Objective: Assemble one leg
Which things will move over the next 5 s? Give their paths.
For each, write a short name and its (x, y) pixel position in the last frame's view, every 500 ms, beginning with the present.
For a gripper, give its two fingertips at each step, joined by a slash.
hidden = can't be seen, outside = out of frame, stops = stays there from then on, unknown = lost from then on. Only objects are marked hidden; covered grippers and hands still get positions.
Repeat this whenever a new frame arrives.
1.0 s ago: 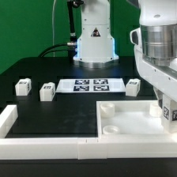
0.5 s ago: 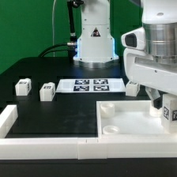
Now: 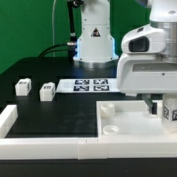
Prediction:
gripper: (158, 113)/outside (158, 116)/outside (165, 115)/outside (165, 113)/outside (167, 112)/(175, 119) (166, 108)/outside (159, 112)/outside (157, 116)/outside (161, 117)/outside (163, 116)/outside (165, 115)/outside

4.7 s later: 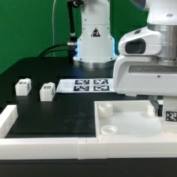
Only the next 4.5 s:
white table leg with tags: (170, 116) (171, 116) (171, 117) (171, 117) (171, 117) (171, 117) (171, 116) (165, 115) (155, 114) (149, 114)
white square tabletop: (134, 123) (136, 123) (136, 123) (136, 123) (136, 123) (136, 123) (135, 123) (132, 119) (126, 119) (123, 119)
gripper: (164, 115)/outside (167, 114)/outside (165, 111)/outside (159, 112)/outside (157, 118)/outside (156, 120)/outside (164, 117)/outside (157, 114)/(172, 117) (142, 110)/(157, 118) (137, 107)/(164, 122)

